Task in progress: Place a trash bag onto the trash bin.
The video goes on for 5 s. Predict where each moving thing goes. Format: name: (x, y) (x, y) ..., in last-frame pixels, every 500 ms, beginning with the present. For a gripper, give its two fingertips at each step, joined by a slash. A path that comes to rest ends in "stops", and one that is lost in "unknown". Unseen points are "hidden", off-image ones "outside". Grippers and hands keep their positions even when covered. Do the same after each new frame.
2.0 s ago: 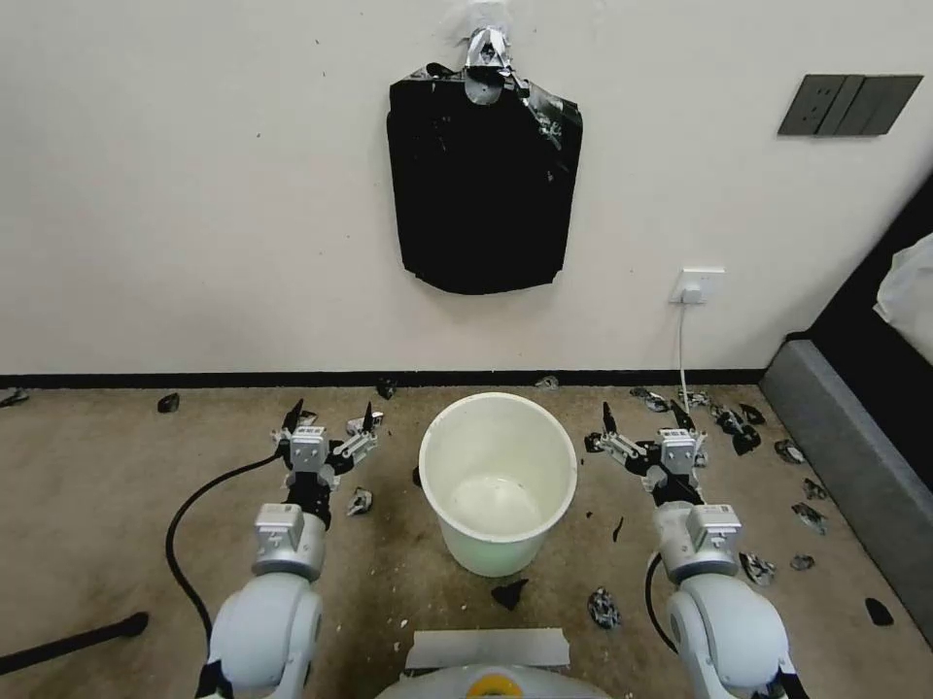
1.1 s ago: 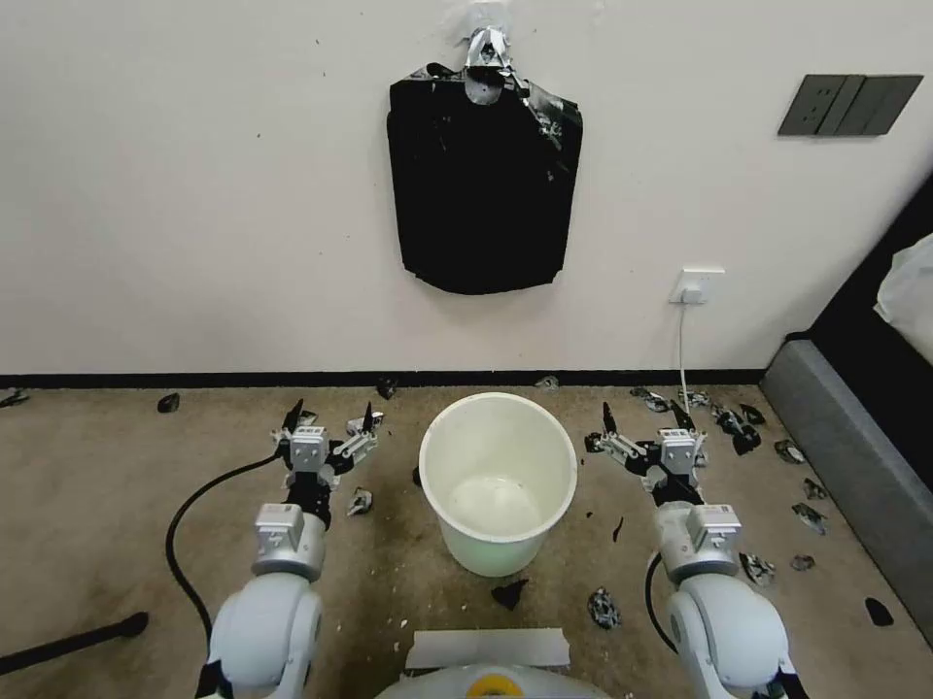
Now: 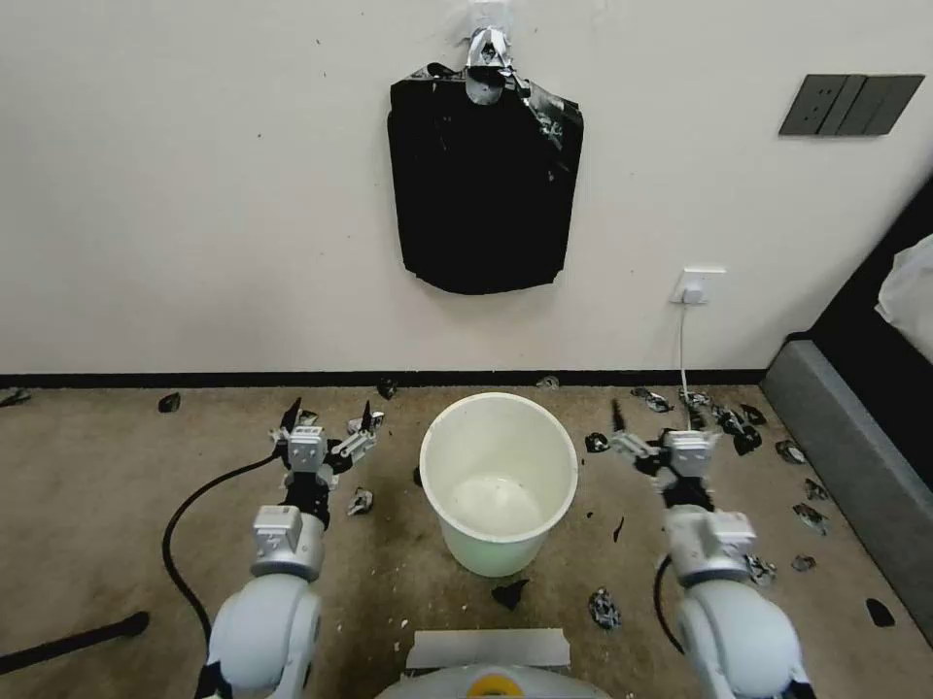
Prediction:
robot's left gripper: (301, 403)/(368, 405) (304, 395)/(374, 394) (296, 401)/(366, 402) (293, 395)/(363, 398) (289, 398)/(359, 397) (287, 396)/(357, 395) (285, 392)/(355, 390) stops
robot's right gripper: (697, 397)/(626, 398) (710, 405)/(637, 404) (649, 368)/(586, 371) (532, 220)/(490, 207) (524, 115)/(499, 72) (500, 92)/(475, 49) (489, 81)/(462, 44) (486, 74)/(463, 31) (482, 58)/(471, 37) (476, 57)/(476, 56) (450, 130)/(450, 130)

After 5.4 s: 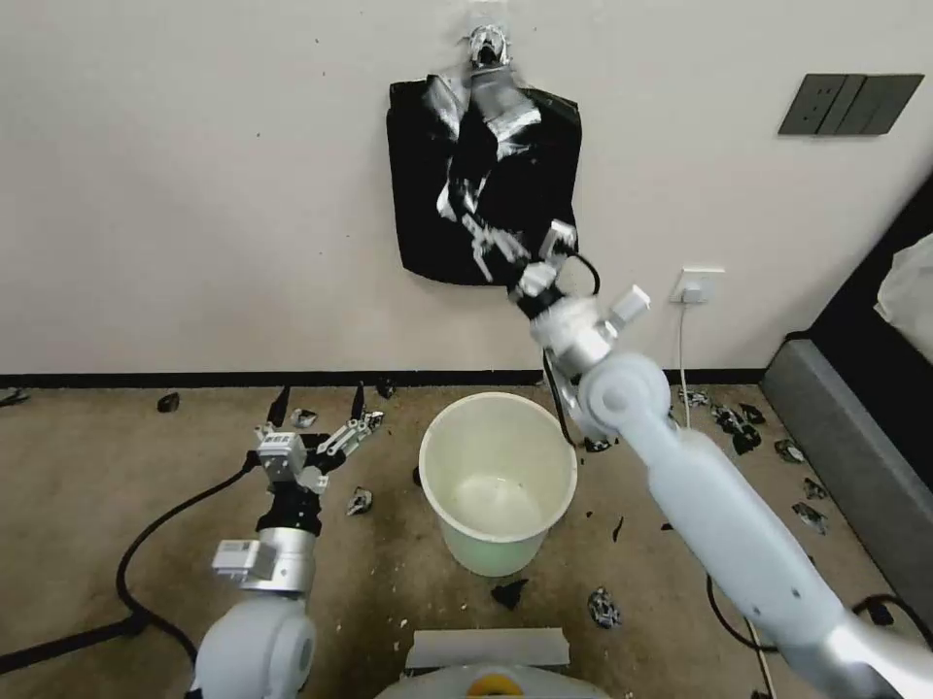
black trash bag: (484, 176) (484, 177) (484, 177) (484, 178) (484, 178) (484, 178) (484, 179) (483, 181) (481, 188) (480, 195) (480, 201)
robot's right gripper: (453, 201)/(452, 201) (449, 255)/(449, 255) (458, 318)/(458, 318) (511, 265)/(500, 261) (526, 235)/(505, 215) (500, 214)/(489, 203) (490, 198)/(490, 198) (475, 234)/(475, 234) (463, 274)/(463, 274) (462, 317)/(461, 317) (453, 343)/(453, 343)

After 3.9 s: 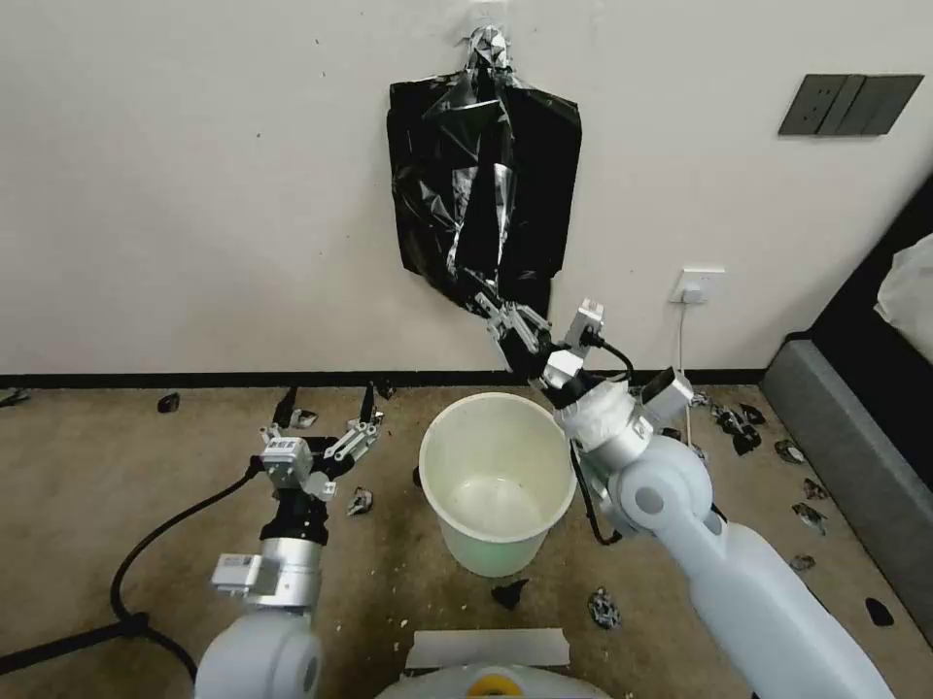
robot's left gripper: (299, 388)/(372, 387) (298, 387)/(372, 384) (298, 384)/(372, 382) (301, 356)/(378, 360) (296, 267)/(377, 288) (352, 188)/(424, 230) (390, 186)/(451, 237) (411, 194)/(468, 240) (420, 199)/(454, 225) (435, 218)/(437, 219) (441, 162)/(442, 162)
robot's right gripper: (463, 274)/(463, 274) (461, 309)/(461, 309) (455, 339)/(455, 339) (464, 303)/(464, 303) (433, 278)/(433, 278) (439, 273)/(438, 273) (445, 271)/(444, 271) (452, 270)/(452, 270) (464, 264)/(464, 264) (476, 254)/(476, 255) (504, 258)/(499, 258)

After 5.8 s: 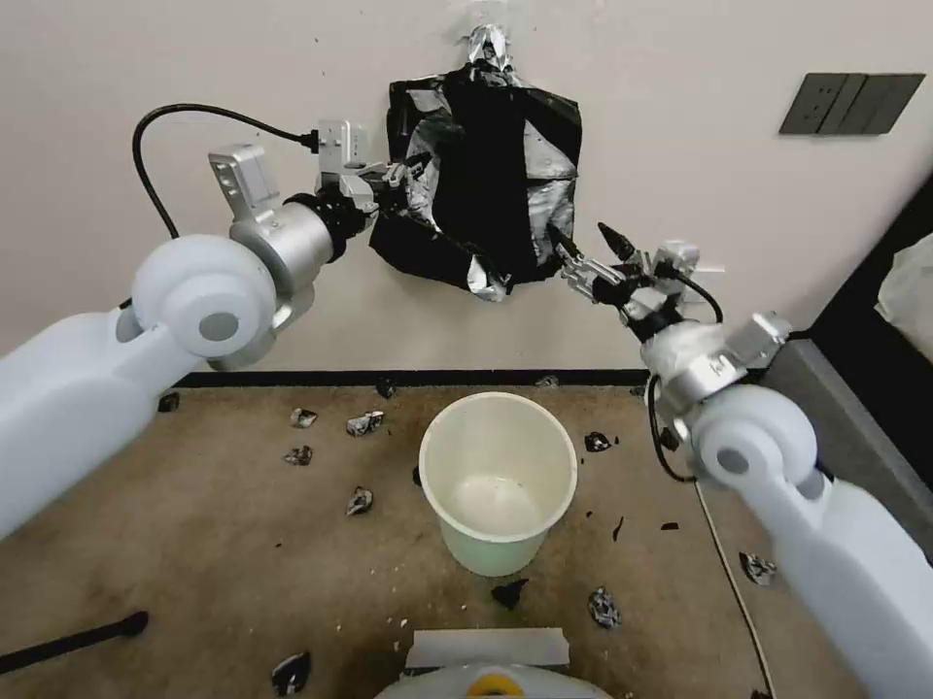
black trash bag: (480, 179) (483, 178) (483, 178) (485, 189) (476, 234) (469, 311) (467, 377) (479, 389) (498, 391) (501, 409) (501, 431)
robot's left gripper: (430, 158)/(430, 158) (437, 162)/(437, 162) (435, 164)/(435, 164) (414, 199)/(414, 199) (413, 234)/(414, 234) (399, 249)/(399, 249) (417, 265)/(418, 265) (438, 286)/(438, 286) (466, 297)/(466, 297) (473, 314)/(473, 314) (454, 399)/(454, 399)
robot's right gripper: (601, 230)/(552, 230) (582, 214)/(544, 218) (561, 208)/(554, 209) (552, 215)/(551, 215) (541, 243)/(541, 243) (538, 282)/(538, 282) (551, 292)/(550, 292) (560, 289)/(559, 289) (589, 290)/(589, 290) (585, 312)/(585, 312) (577, 400)/(577, 400)

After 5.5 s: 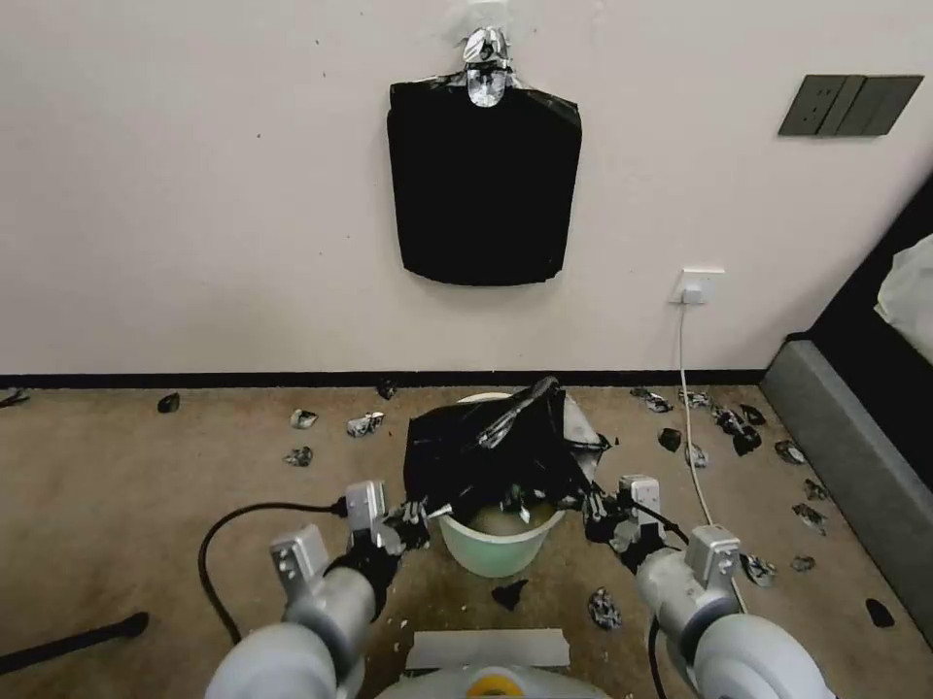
black trash bag: (500, 453) (504, 470) (509, 486) (502, 485) (495, 484) (490, 489) stops
robot's left gripper: (433, 480)/(433, 479) (433, 521)/(433, 520) (423, 528)/(423, 528) (409, 520)/(410, 520) (398, 507)/(398, 507) (389, 514)/(396, 511) (370, 519)/(408, 509) (348, 533)/(408, 514) (318, 520)/(380, 499) (266, 454)/(332, 435) (259, 456)/(336, 456)
robot's right gripper: (575, 467)/(575, 467) (596, 512)/(596, 512) (583, 520)/(583, 520) (580, 515)/(579, 515) (584, 512)/(584, 512) (592, 519)/(575, 516) (613, 528)/(564, 521) (620, 529)/(560, 522) (634, 529)/(570, 523) (665, 449)/(599, 453) (582, 372)/(539, 402)

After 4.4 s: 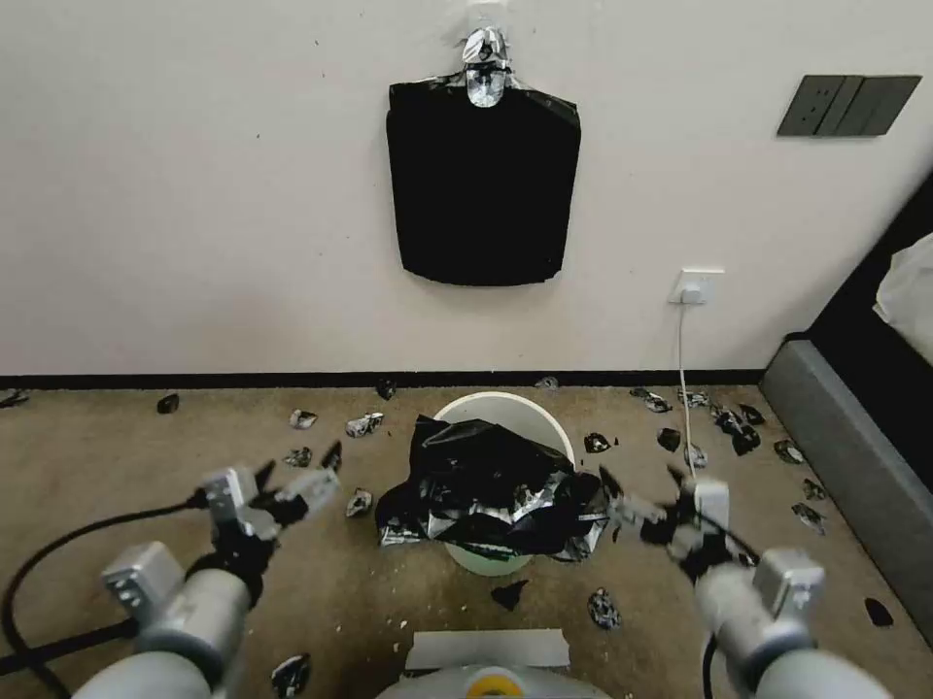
black trash bag: (493, 492) (493, 492) (493, 492) (492, 492) (490, 490) (488, 488) (484, 479) (469, 443) (474, 450) (466, 465) (462, 482)
pale green trash bin: (496, 479) (496, 479) (496, 479) (496, 479) (498, 476) (500, 473) (501, 466) (497, 444) (506, 462) (499, 478) (493, 483)
robot's left gripper: (280, 471)/(344, 450) (264, 453)/(340, 452) (256, 453)/(337, 461) (256, 453)/(338, 460) (253, 453)/(334, 458) (244, 450)/(325, 452) (254, 441)/(333, 444) (250, 438)/(330, 440) (237, 434)/(317, 434) stops
robot's right gripper: (671, 478)/(604, 476) (592, 379)/(544, 407) (541, 380)/(510, 412) (522, 394)/(505, 416) (510, 409)/(508, 412) (518, 405)/(516, 407) (537, 411)/(534, 412) (561, 405)/(557, 404) (574, 434)/(571, 433) (564, 455)/(561, 454) (578, 460)/(554, 450)

